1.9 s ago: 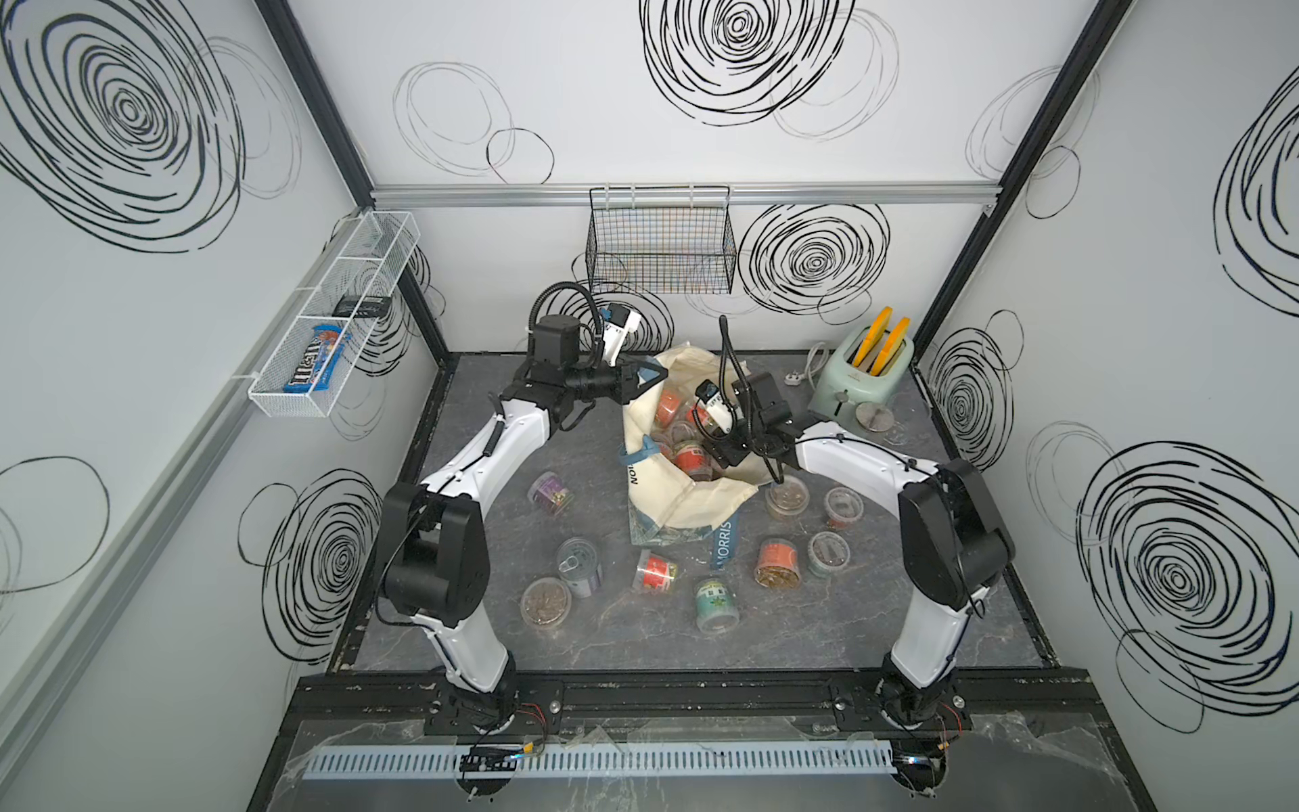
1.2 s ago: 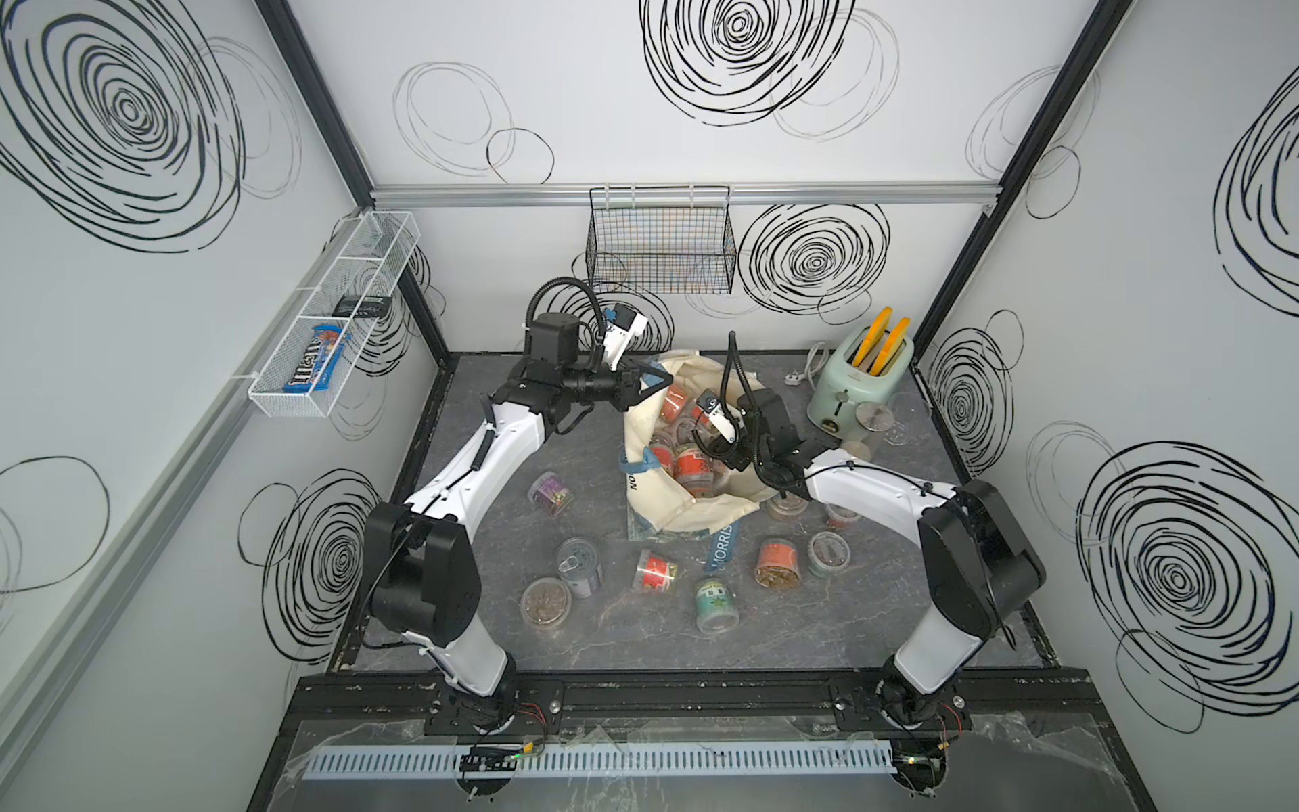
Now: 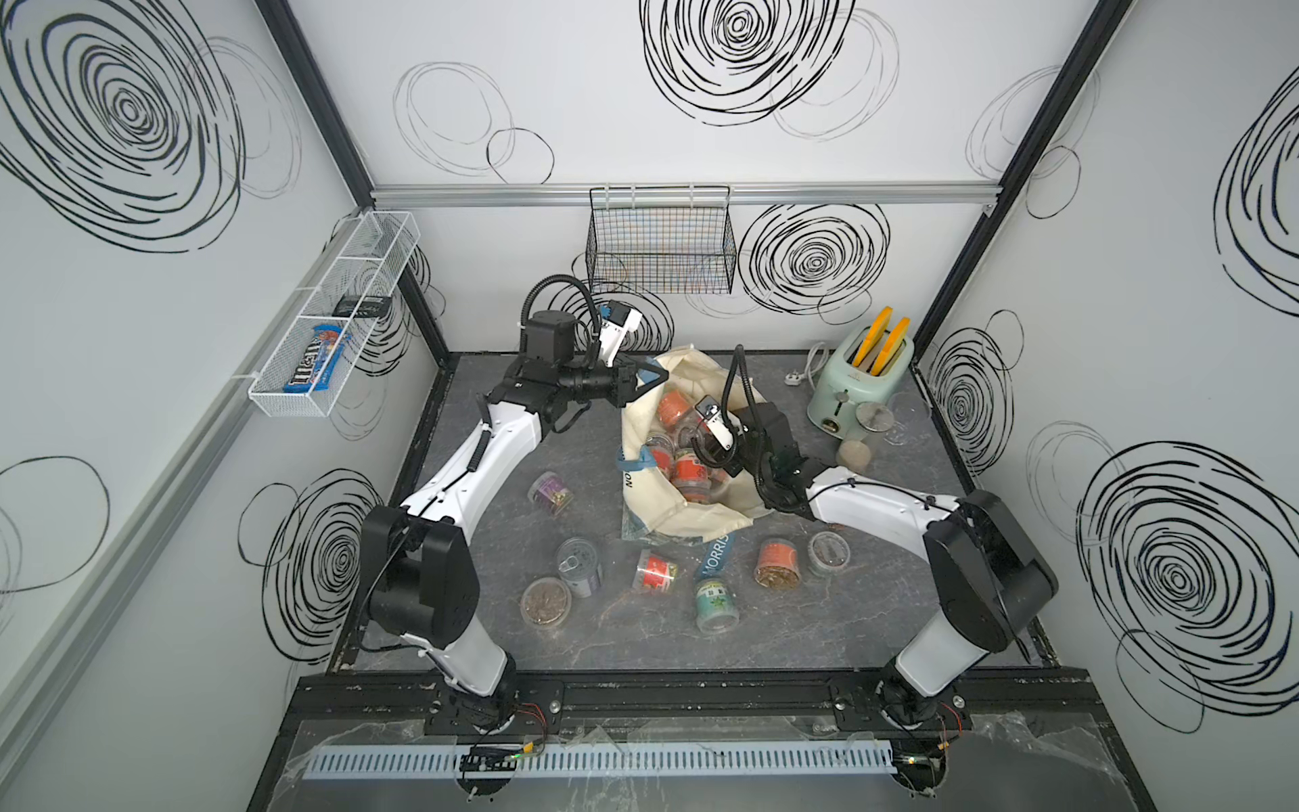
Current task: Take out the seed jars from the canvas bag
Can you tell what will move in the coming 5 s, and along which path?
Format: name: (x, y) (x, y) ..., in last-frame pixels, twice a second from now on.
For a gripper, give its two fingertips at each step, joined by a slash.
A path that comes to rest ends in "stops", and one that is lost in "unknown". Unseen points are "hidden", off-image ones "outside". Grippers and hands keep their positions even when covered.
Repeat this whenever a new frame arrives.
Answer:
red-label seed jar: (700, 422) (708, 417) (751, 411) (803, 412) (808, 431) (812, 449) (818, 457) hidden hidden (826, 461) (826, 461)
robot's left gripper: (665, 375)/(666, 376) (653, 368)/(655, 369) (636, 363)/(638, 364) (635, 363)/(637, 364) (636, 364)/(638, 365) (637, 364)/(639, 365) (636, 366)/(638, 366) (639, 367)/(641, 367) (648, 369)/(650, 370) stops
robot's right gripper: (705, 437)/(725, 417) (695, 433)/(717, 410) (755, 426)/(782, 409) (795, 432)/(822, 422) (802, 454)/(827, 445) (803, 476)/(830, 466) (796, 453)/(831, 442) (721, 431)/(754, 403) (649, 430)/(687, 418) (650, 418)/(690, 415) (643, 411)/(685, 406)

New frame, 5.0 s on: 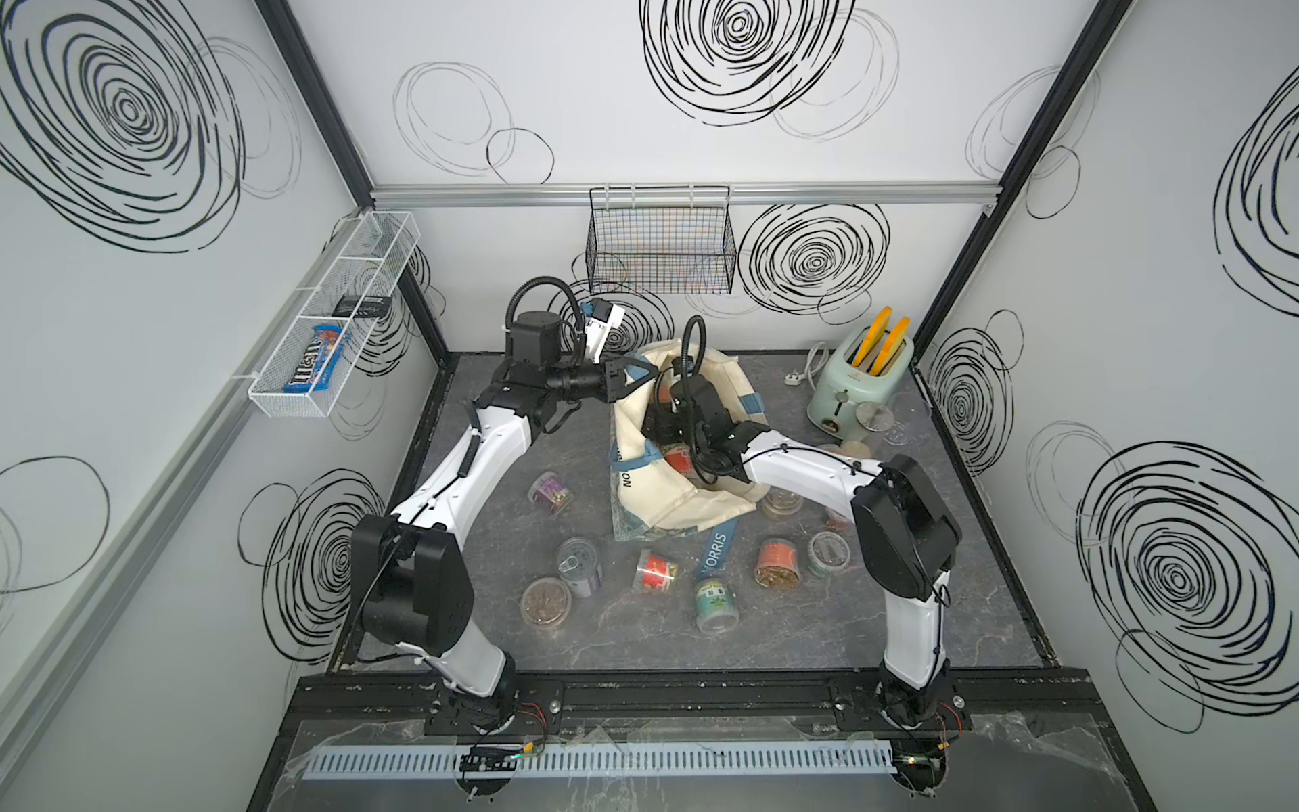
cream canvas bag with blue straps: (686, 441) (682, 438) (680, 435) (677, 432) (675, 430) (674, 429) (672, 429) (671, 429) (665, 430) (654, 430) (640, 429)
red-label seed jar: (680, 463) (682, 457) (678, 458) (674, 458) (672, 457) (671, 453) (670, 448) (670, 440) (692, 425) (743, 413) (781, 427)
seed jar with red picture label: hidden hidden hidden hidden (657, 384) (655, 386) (652, 387) (657, 390) (653, 397) (635, 408) (627, 412)
robot's left gripper: (657, 373)/(658, 373) (656, 371)/(658, 371) (642, 362)/(644, 362) (642, 361)/(643, 362) (643, 360)/(644, 360) (642, 360)/(644, 360) (640, 360)/(641, 360) (637, 361)/(639, 361) (634, 358)/(635, 358) (613, 362)/(617, 362) (585, 365)/(602, 363)
robot's right gripper: (643, 411)/(685, 406) (639, 415)/(670, 410) (656, 415)/(686, 409) (663, 403)/(696, 399) (656, 418)/(693, 424) (653, 434)/(687, 441) (649, 444)/(685, 449) (649, 450)/(678, 453) (671, 418)/(700, 421) (746, 396)/(775, 403) (779, 416)/(808, 422)

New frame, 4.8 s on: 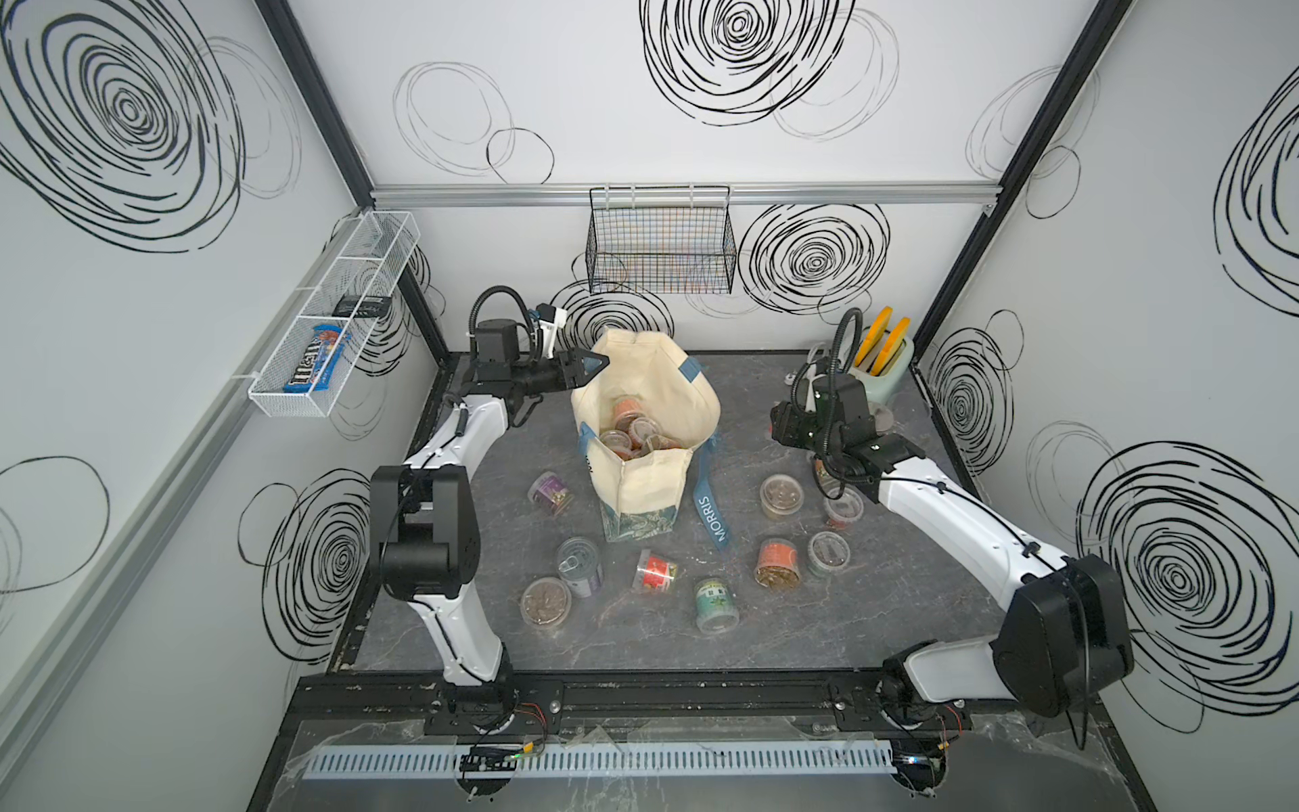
cream canvas bag with blue straps: (643, 428) (636, 430) (633, 430) (633, 430) (633, 430) (633, 430) (633, 430) (647, 426) (686, 430) stops
red-label seed jar: (781, 422) (781, 435) (781, 447) (783, 454) (783, 457) (783, 457) (783, 457) (783, 457) hidden hidden (786, 451)
seed jar with red picture label: (627, 412) (627, 412) (627, 412) (627, 412) (627, 412) (627, 412) (627, 412) (635, 406) (654, 447) (652, 443) hidden
red-label seed jar: (643, 430) (639, 430) (637, 430) (637, 430) (637, 430) (637, 430) (637, 430) (647, 426) (678, 441) hidden hidden
robot's left gripper: (595, 361)/(608, 361) (559, 372)/(580, 369) (526, 381)/(554, 379) (519, 403)/(551, 404) (519, 416)/(554, 423) (542, 424)/(583, 436) (554, 405)/(590, 404) (615, 375)/(615, 376) (666, 363)/(675, 372) (603, 351)/(638, 378) (576, 436)/(614, 454)
robot's right gripper: (773, 412)/(802, 418) (772, 426)/(801, 431) (769, 430)/(798, 434) (770, 438)/(801, 442) (770, 421)/(806, 425) (701, 399)/(736, 391) (706, 405)/(742, 394) (723, 424)/(758, 409) (698, 477)/(723, 442) (676, 497)/(693, 454) (627, 480)/(629, 476)

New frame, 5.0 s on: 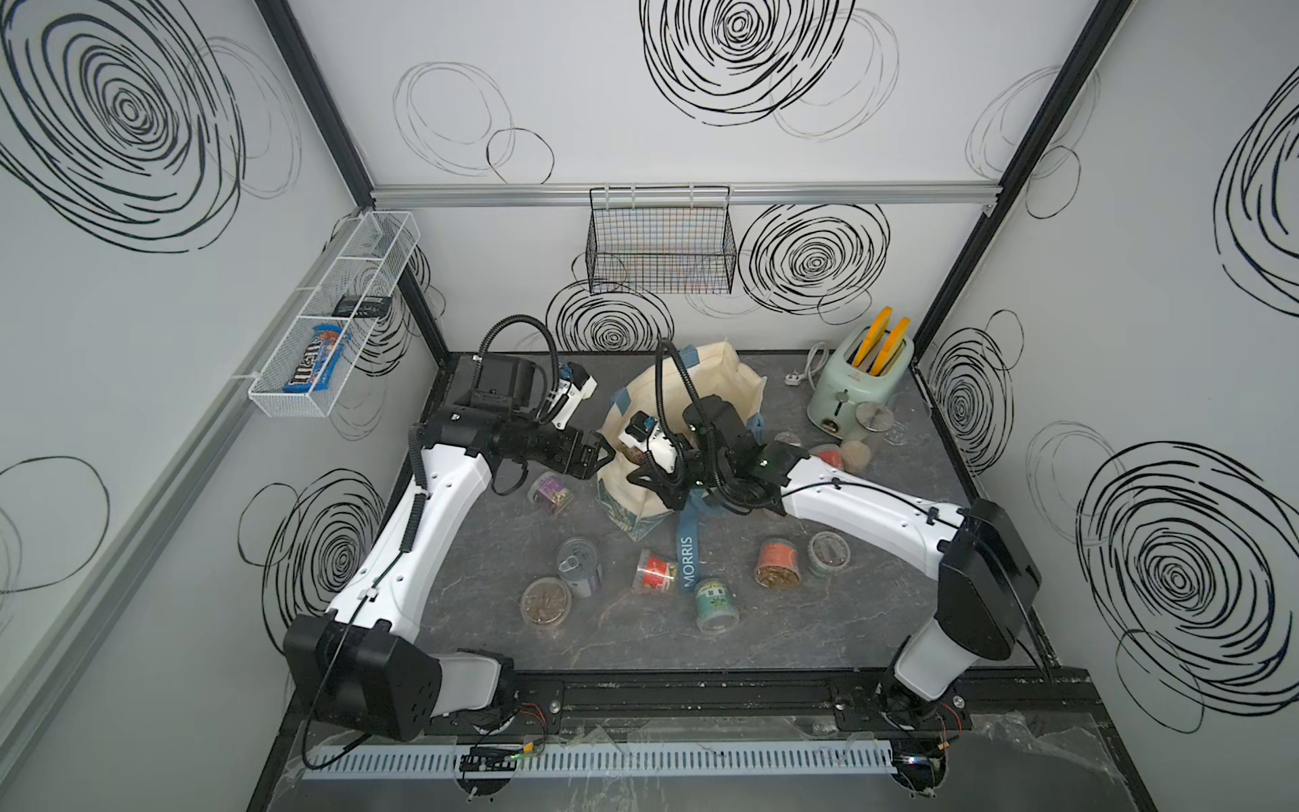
seed jar with red picture label: hidden hidden (635, 442) (638, 435) (643, 426) (643, 432) (643, 434) (637, 441) (635, 445) (658, 426) (683, 441)
robot's left gripper: (576, 436)/(614, 454) (579, 423)/(619, 429) (583, 429)/(626, 430) (606, 421)/(607, 421) (619, 414)/(620, 414) (623, 423)/(624, 424) (621, 422)/(622, 423) (620, 426)/(621, 426) (617, 428)/(618, 428) (612, 425)/(613, 425) (598, 418)/(600, 419)
robot's right gripper: (627, 480)/(629, 476) (612, 453)/(631, 436) (707, 441)/(733, 427) (704, 443)/(732, 425) (690, 469)/(707, 427) (664, 469)/(670, 423) (652, 464)/(654, 415) (646, 461)/(646, 417) (647, 458)/(646, 420) (658, 443)/(662, 402) (690, 455)/(699, 406)

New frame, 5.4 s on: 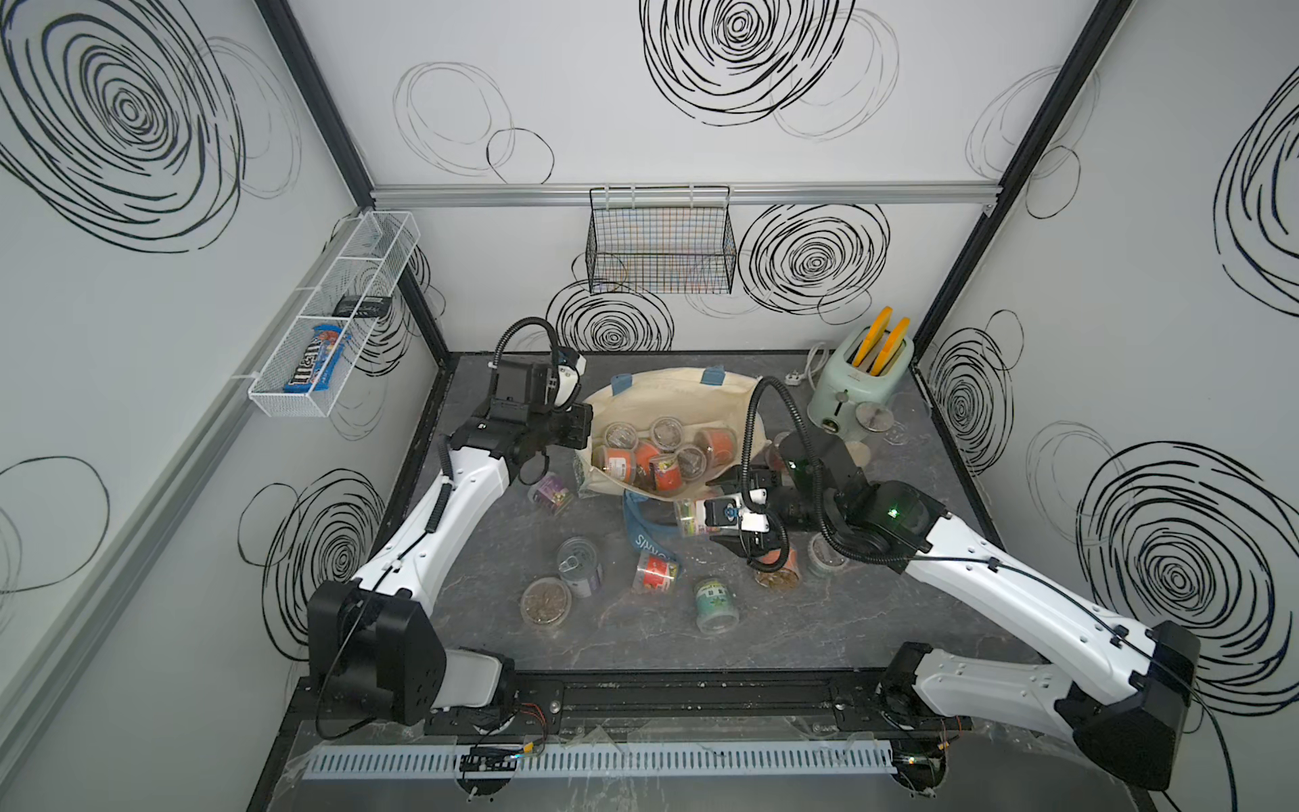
seed jar with red picture label: (696, 518) (705, 524) (713, 529) stops
green-label seed jar: (714, 605) (707, 623) (699, 640) (694, 623) stops
robot's right gripper: (711, 538)/(707, 487) (740, 581)/(733, 532) (741, 582)/(737, 530) (716, 603)/(706, 543) (658, 459)/(680, 404) (644, 471)/(674, 431) (642, 444)/(681, 437) (640, 445)/(680, 437) (639, 440)/(679, 431) (637, 437)/(671, 431) (635, 429)/(667, 423)

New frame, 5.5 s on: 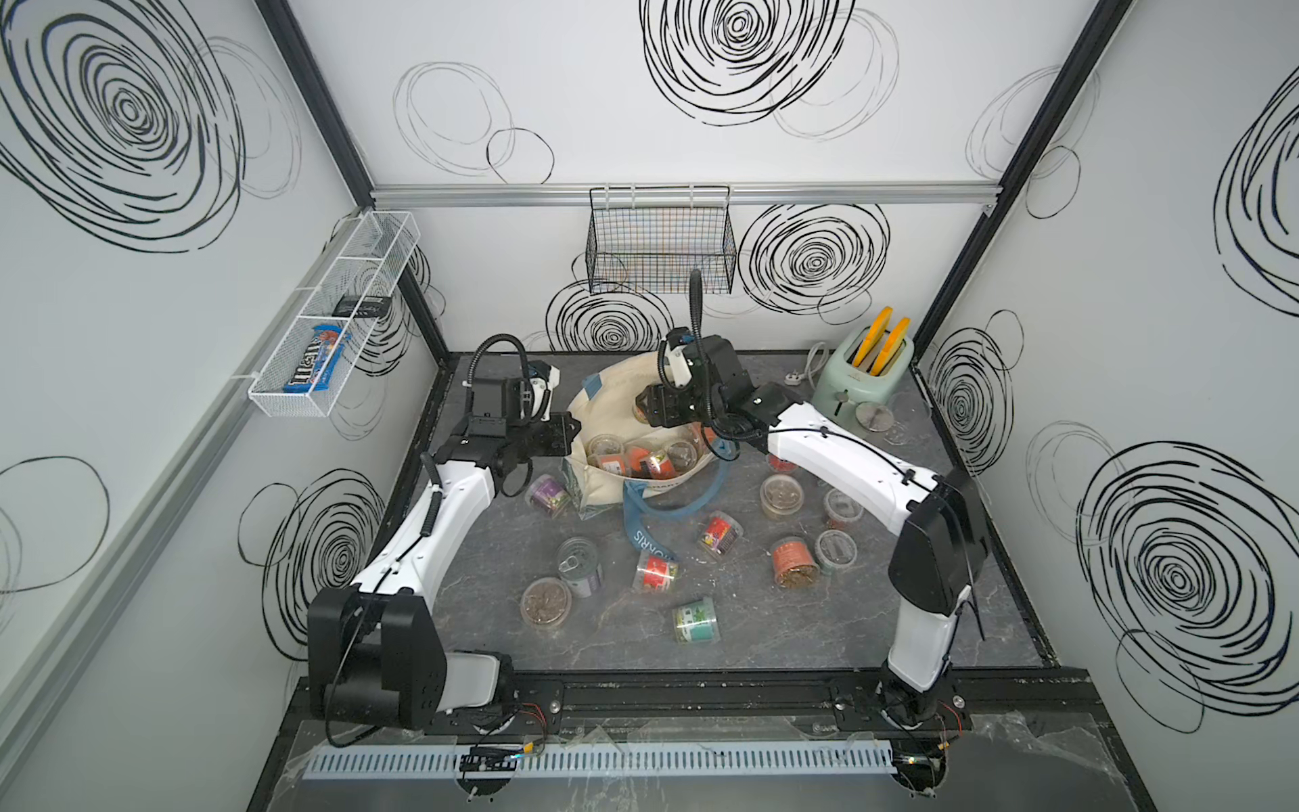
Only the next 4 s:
red-label seed jar: (649, 404) (723, 380) (771, 430) (763, 445) (756, 453) (752, 459) (755, 459) hidden hidden
robot's left gripper: (578, 424)/(579, 424) (577, 423)/(579, 423) (576, 422)/(577, 422) (574, 423)/(576, 423) (575, 423)/(576, 423) (571, 423)/(573, 423) (573, 425)/(574, 425) (579, 432)/(580, 432) (599, 451)/(601, 452)
robot's right gripper: (639, 400)/(671, 394) (714, 374)/(747, 371) (765, 422)/(798, 422) (754, 436)/(785, 439) (739, 439)/(769, 442) (735, 454)/(768, 454) (742, 442)/(781, 444) (691, 426)/(725, 400) (657, 482)/(683, 446)

